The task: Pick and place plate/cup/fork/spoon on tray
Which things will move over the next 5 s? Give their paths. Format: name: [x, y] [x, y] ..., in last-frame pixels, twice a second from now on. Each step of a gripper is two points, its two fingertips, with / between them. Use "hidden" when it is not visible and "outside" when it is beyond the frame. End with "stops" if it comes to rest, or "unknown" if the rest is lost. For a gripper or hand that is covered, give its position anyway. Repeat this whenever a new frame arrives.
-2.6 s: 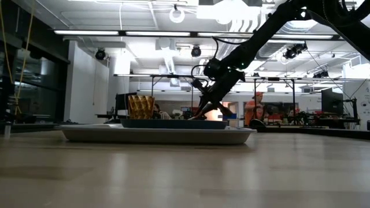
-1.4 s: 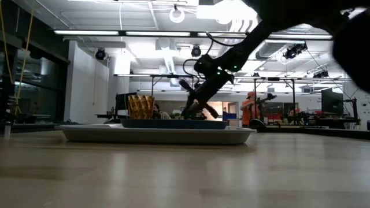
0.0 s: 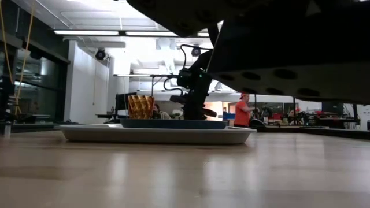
robot's left gripper: outside outside outside outside outside outside outside [179, 49]/[179, 49] [181, 101]/[181, 101] [170, 116]/[170, 116] [169, 122]/[169, 122]
robot's right gripper: [187, 129]/[187, 129] [181, 127]/[181, 127] [169, 113]/[169, 113] [166, 121]/[166, 121] [167, 122]/[167, 122] [159, 117]/[159, 117] [197, 82]/[197, 82] [232, 52]/[232, 52] [246, 70]/[246, 70] [240, 66]/[240, 66] [236, 63]/[236, 63]

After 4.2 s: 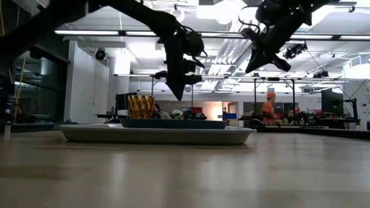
robot's left gripper: [178, 100]/[178, 100] [170, 120]/[170, 120] [166, 123]/[166, 123] [163, 123]/[163, 123] [161, 124]/[161, 124] [160, 124]/[160, 124] [168, 119]/[168, 119] [166, 120]/[166, 120] [161, 129]/[161, 129] [170, 116]/[170, 116] [185, 28]/[185, 28]
robot's right gripper: [246, 73]/[246, 73] [237, 63]/[237, 63] [236, 62]/[236, 62] [235, 61]/[235, 61] [233, 59]/[233, 59] [233, 58]/[233, 58] [232, 58]/[232, 58] [230, 56]/[230, 56] [230, 55]/[230, 55] stops

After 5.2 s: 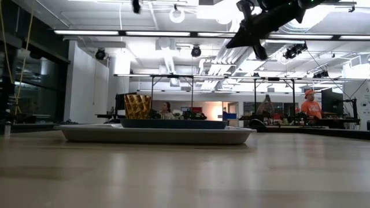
robot's left gripper: outside outside outside outside outside outside outside outside outside outside [99, 8]/[99, 8]
robot's right gripper: [226, 48]/[226, 48] [219, 26]/[219, 26] [242, 1]/[242, 1] outside outside outside outside outside outside stops

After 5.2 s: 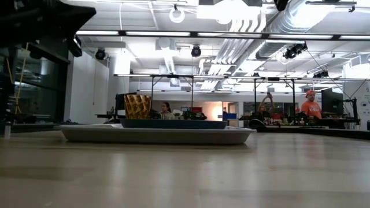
robot's left gripper: [96, 11]/[96, 11] [88, 36]/[88, 36] stops
robot's right gripper: outside outside outside outside outside [299, 3]/[299, 3] [289, 20]/[289, 20] [286, 42]/[286, 42] [287, 56]/[287, 56] stops

